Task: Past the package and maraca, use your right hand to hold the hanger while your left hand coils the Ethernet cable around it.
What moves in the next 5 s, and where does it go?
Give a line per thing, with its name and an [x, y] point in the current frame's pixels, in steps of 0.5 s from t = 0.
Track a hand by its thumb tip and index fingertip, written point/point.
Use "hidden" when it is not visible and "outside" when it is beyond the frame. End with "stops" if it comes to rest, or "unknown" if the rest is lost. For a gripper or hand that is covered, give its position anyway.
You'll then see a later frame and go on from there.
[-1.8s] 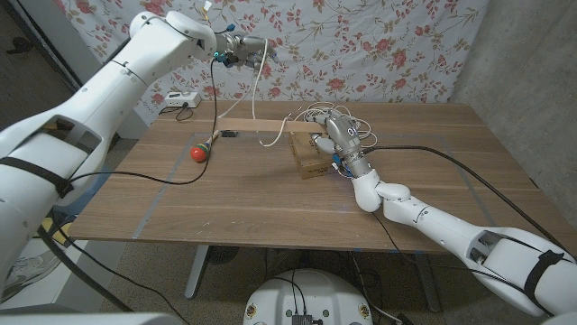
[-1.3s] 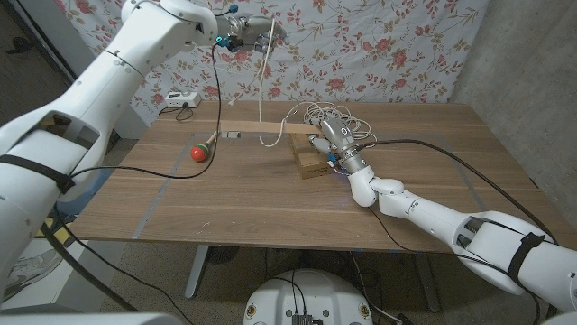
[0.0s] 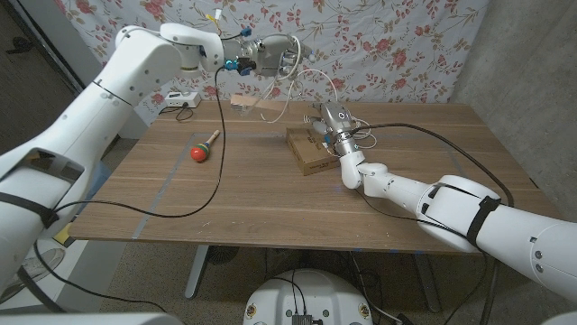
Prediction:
wooden clip hanger: [281, 107] [290, 87] [299, 70] [305, 59] [311, 60] [317, 79] [298, 112] [286, 129] [281, 131] [277, 129] [276, 129]
left robot hand: [292, 74]/[312, 60] [295, 93]/[315, 85] [290, 109]/[310, 102] [280, 122]/[299, 114] [264, 115]/[282, 106] [247, 96]/[261, 87] [253, 82]/[269, 70] [268, 66]/[287, 55] [281, 66]/[301, 56] [294, 70]/[314, 62] [301, 74]/[322, 69]
right robot hand: [307, 119]/[316, 106] [320, 105]/[330, 91] [329, 94]/[342, 79] [336, 86]/[349, 70] [343, 87]/[352, 67] [344, 90]/[346, 74] [331, 111]/[327, 96] [319, 125]/[312, 110] [313, 127]/[307, 113] [308, 127]/[304, 112] [306, 126]/[303, 111]

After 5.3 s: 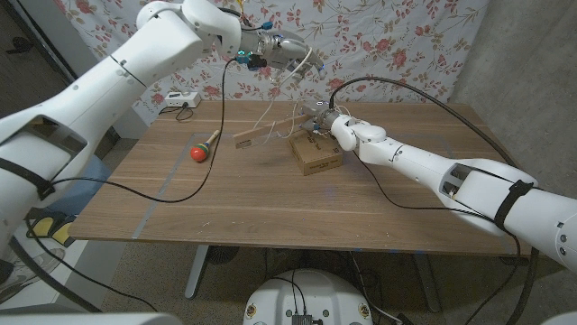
wooden clip hanger: [277, 129] [282, 117] [288, 106] [292, 103] [294, 104] [295, 106] [295, 107] [295, 108] [297, 112] [302, 119] [309, 126]
white Ethernet cable: [323, 116] [323, 114] [323, 113] [325, 113] [325, 114] [325, 115] [322, 121] [320, 127] [322, 130] stops
left robot hand: [302, 77]/[323, 74] [298, 80]/[319, 79] [304, 80]/[321, 70] [312, 82]/[325, 59] [300, 78]/[304, 43] [299, 31]/[288, 7] outside outside outside outside [296, 6]/[283, 0]
right robot hand: [306, 125]/[304, 109] [310, 115]/[309, 97] [315, 106]/[315, 88] [318, 103]/[319, 86] [320, 105]/[321, 87] [321, 106]/[322, 89] [321, 107]/[322, 90] [321, 108]/[322, 90] [323, 111]/[325, 93] [327, 119]/[330, 102] [334, 127]/[338, 111]

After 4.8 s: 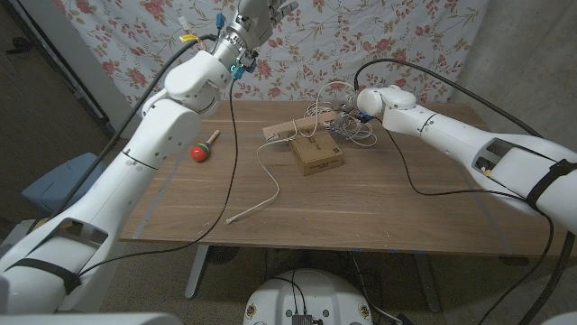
wooden clip hanger: [306, 125] [313, 127] [319, 127] [321, 128] [322, 129] [324, 130] [313, 124] [303, 103] [315, 89] [332, 99] [345, 112]
left robot hand: [297, 5]/[281, 0] [295, 7]/[285, 0] [294, 7]/[285, 0] [293, 8]/[284, 0] [289, 9]/[283, 0] [284, 10]/[279, 0] [280, 13]/[277, 0] [279, 12]/[276, 0] [282, 11]/[278, 0] [285, 9]/[279, 0] [287, 8]/[280, 0]
right robot hand: [330, 125]/[334, 108] [339, 129]/[340, 114] [348, 132]/[338, 116] [353, 129]/[342, 115] [353, 124]/[346, 116] [342, 124]/[349, 121] [325, 113]/[327, 121] [313, 69]/[309, 94] [338, 47]/[324, 67] [353, 50]/[341, 74] [366, 49]/[356, 73]

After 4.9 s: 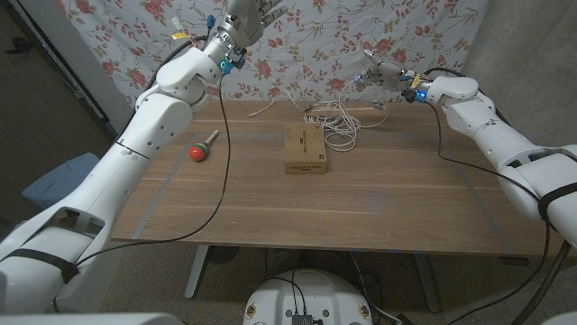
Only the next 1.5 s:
wooden clip hanger: [346, 107] [343, 129] stops
left robot hand: [287, 8]/[279, 0] [289, 8]/[281, 0] [280, 15]/[276, 1] [268, 26]/[266, 3]
right robot hand: [365, 51]/[355, 79] [370, 42]/[358, 51] [374, 35]/[361, 39] [378, 29]/[362, 33]

